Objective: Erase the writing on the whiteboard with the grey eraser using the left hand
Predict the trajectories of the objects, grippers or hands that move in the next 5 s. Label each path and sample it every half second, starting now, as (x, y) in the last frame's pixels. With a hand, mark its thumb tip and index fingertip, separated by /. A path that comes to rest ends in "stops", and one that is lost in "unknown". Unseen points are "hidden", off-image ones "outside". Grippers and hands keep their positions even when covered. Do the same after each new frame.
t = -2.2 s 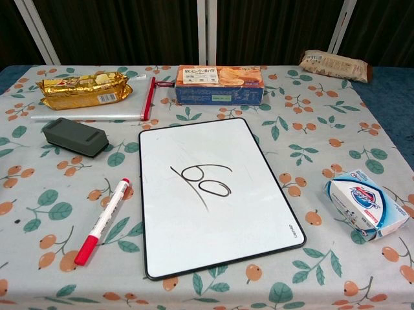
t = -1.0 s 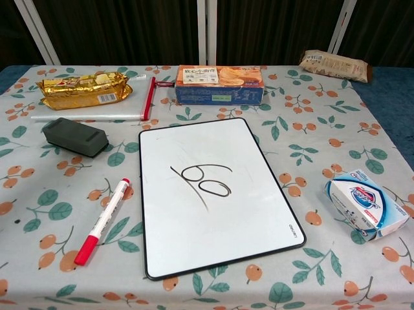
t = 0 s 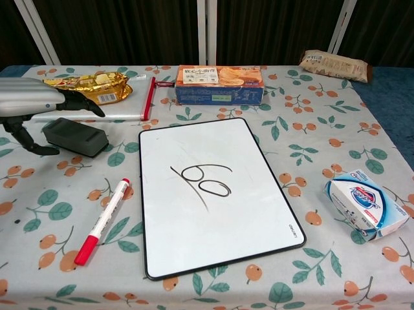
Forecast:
dark grey eraser: (76, 137) (76, 137) (74, 138) (76, 136) (91, 135) (144, 163) (177, 190) (192, 195) (198, 181) (193, 163) (189, 157)
left robot hand: (59, 152)/(104, 116) (65, 149)/(95, 129) (65, 146)/(91, 128) (69, 144)/(90, 124) (83, 144)/(105, 121) (134, 174)/(163, 149) (167, 201)/(197, 177) (183, 206)/(212, 182) (190, 192)/(216, 168) (185, 174)/(210, 152) (181, 168)/(205, 146)

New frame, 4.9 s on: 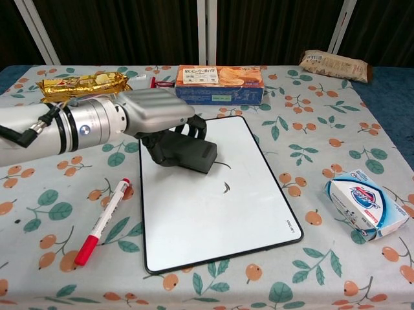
dark grey eraser: (184, 151) (206, 182) (210, 216) (216, 199) (219, 171) (209, 144) (197, 139) (182, 163) (167, 186) (142, 164) (63, 114)
left robot hand: (177, 162)/(201, 140) (197, 194)/(224, 170) (199, 227)/(230, 202) (207, 211)/(235, 186) (212, 183)/(235, 158) (204, 154)/(223, 131) (193, 151)/(210, 127) (177, 176)/(197, 150) (161, 201)/(186, 172) (134, 179)/(160, 148) (56, 127)/(76, 99)

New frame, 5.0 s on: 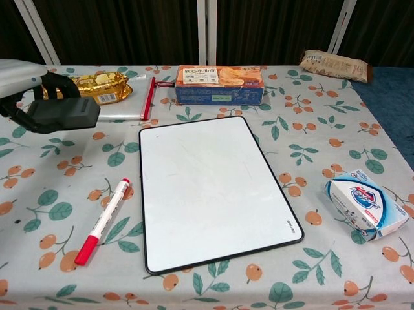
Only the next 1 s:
dark grey eraser: (63, 114) (63, 132) (70, 143)
left robot hand: (56, 127)/(76, 99) (60, 145)/(79, 118) (39, 147)/(69, 77)

